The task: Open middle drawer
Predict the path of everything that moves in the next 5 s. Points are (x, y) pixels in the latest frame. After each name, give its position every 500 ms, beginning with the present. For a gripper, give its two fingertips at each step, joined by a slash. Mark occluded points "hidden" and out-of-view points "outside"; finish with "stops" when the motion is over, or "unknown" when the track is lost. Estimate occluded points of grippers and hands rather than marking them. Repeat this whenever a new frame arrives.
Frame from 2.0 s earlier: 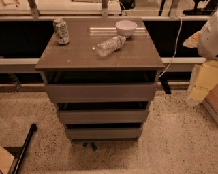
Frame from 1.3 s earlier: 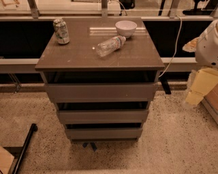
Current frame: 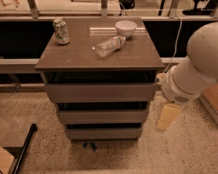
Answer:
robot gripper: (159, 130)/(157, 76) (153, 132)/(153, 81) (146, 134)/(148, 87) (137, 135)/(142, 92) (130, 134)/(136, 94) (127, 134)/(133, 97) (124, 137)/(131, 101) (121, 137)/(130, 104) (120, 134)/(130, 105) (119, 129)/(131, 105) (119, 125)/(129, 105)

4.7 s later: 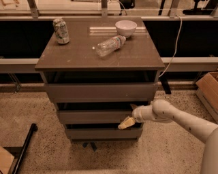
gray drawer: (103, 114) (103, 114) (103, 114) (102, 116) (102, 116) (102, 116) (102, 116) (102, 116) (102, 117) (102, 118) (102, 119)
robot gripper: (119, 128)/(131, 105) (119, 123)/(128, 105) (118, 119)/(126, 106) (120, 116)/(122, 111) (120, 117)/(122, 111) (120, 117)/(122, 111) (118, 120)/(122, 111) (117, 128)/(126, 109) (118, 132)/(129, 110) (119, 129)/(128, 112) (121, 125)/(126, 115)

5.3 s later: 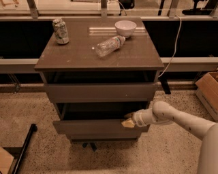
gray drawer: (102, 120) (102, 120) (102, 120) (102, 120) (102, 120) (102, 120) (102, 120) (102, 120) (102, 122) (102, 123) (102, 124)
robot gripper: (122, 123)/(125, 117) (122, 123)/(124, 117) (122, 123)/(124, 117) (120, 129)/(125, 115) (118, 135)/(126, 113) (118, 139)/(126, 112) (120, 140)/(127, 113) (122, 135)/(128, 118) (124, 129)/(127, 121) (125, 133)/(127, 124) (125, 137)/(126, 127)

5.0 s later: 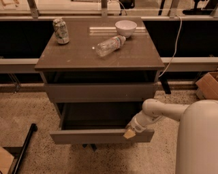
gray drawer: (102, 124) (102, 125) (102, 126) (102, 127) (102, 129) (102, 130) (102, 132) (102, 132) (102, 133) (102, 134) (102, 136)
robot gripper: (125, 137)/(126, 127) (124, 143)/(127, 128) (125, 151)/(130, 128) (126, 153)/(132, 130) (127, 151)/(131, 136) (128, 150)/(130, 139) (129, 153)/(130, 143) (128, 160)/(133, 139) (129, 165)/(135, 141) (131, 164)/(135, 146) (132, 163)/(135, 150)

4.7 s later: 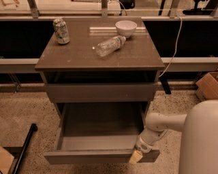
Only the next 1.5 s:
robot gripper: (131, 163)/(135, 147) (133, 164)/(135, 151) (134, 164)/(136, 152) (135, 165)/(137, 153)

